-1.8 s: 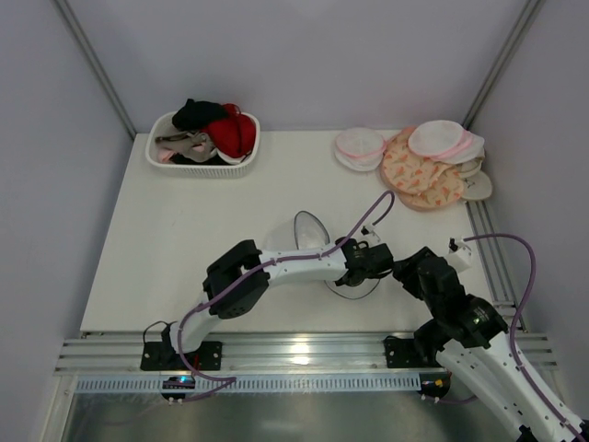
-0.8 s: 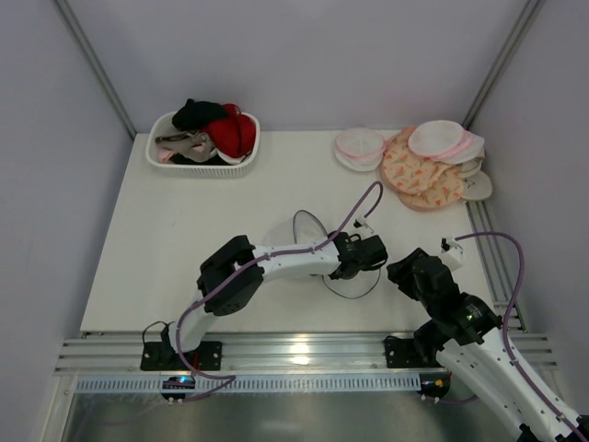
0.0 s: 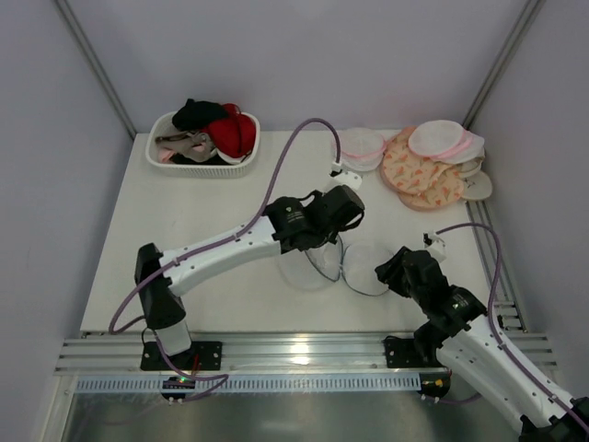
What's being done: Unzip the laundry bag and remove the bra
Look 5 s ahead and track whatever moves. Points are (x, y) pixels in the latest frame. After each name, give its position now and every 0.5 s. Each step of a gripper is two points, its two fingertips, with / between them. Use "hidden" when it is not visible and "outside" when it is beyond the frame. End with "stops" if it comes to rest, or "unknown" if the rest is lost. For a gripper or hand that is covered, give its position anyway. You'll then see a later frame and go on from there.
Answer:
white mesh laundry bag: (335, 262) (340, 265) (338, 261) (334, 258) (326, 253) (318, 247) (317, 248) (322, 252) (325, 254) (325, 254) (336, 247)
white satin bra: (327, 241) (302, 211) (263, 138) (230, 102) (197, 77) (188, 76) (193, 111) (190, 126) stops
robot's left gripper: (327, 225)/(327, 225) (297, 189)/(297, 189) (240, 91)/(240, 91) (216, 64)/(216, 64) (159, 26)/(159, 26) (158, 28)/(159, 28) (175, 79)/(197, 60) (207, 96)/(237, 80) (223, 160)/(256, 154) (209, 195)/(241, 191) (205, 208)/(236, 204)
robot's right gripper: (377, 269)/(388, 276) (363, 271)/(374, 277) (359, 276)/(371, 281) (359, 279)/(370, 284) (347, 273)/(358, 277) (338, 269)/(349, 272) (339, 270)/(350, 273) (345, 269)/(365, 275) (369, 257)/(390, 267) (376, 266)/(382, 269) (394, 233)/(394, 233)

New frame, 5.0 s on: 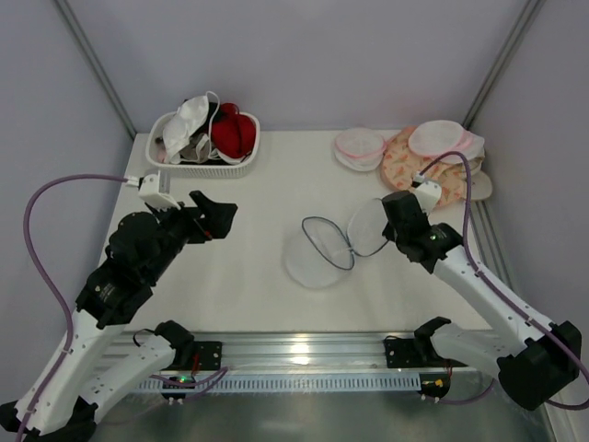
white mesh laundry bag: (337, 247) (329, 247) (328, 257) (328, 261) (328, 261) (329, 261) (329, 261) (335, 259) (343, 246) (364, 197) (480, 144)
robot's left gripper: (205, 208)/(236, 205) (203, 215)/(234, 212) (200, 219)/(230, 215) (198, 221)/(227, 218) (194, 225)/(225, 222) (191, 228)/(221, 226) (185, 235)/(216, 235) (177, 241)/(208, 241) (178, 241)/(209, 240) (184, 241)/(214, 240) (190, 237)/(220, 235)
robot's right gripper: (395, 227)/(395, 227) (343, 230)/(343, 230) (290, 279)/(317, 257) (300, 265)/(332, 253) (295, 265)/(328, 265) (282, 246)/(314, 256) (285, 227)/(313, 246) (310, 248)/(335, 265) (326, 254)/(327, 254) (356, 208)/(357, 208) (455, 147)/(456, 147)

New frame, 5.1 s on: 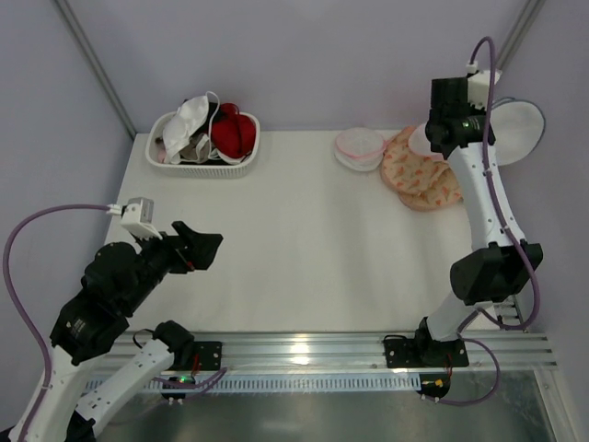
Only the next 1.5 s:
white mesh laundry bag: (507, 133) (506, 216) (493, 215) (497, 218)
robot's left gripper: (191, 236)/(221, 234) (204, 234)/(233, 233) (207, 234)/(236, 232) (209, 229)/(237, 227)
robot's right gripper: (477, 138)/(478, 138) (487, 212)/(487, 212) (452, 196)/(479, 207) (374, 173)/(408, 175)

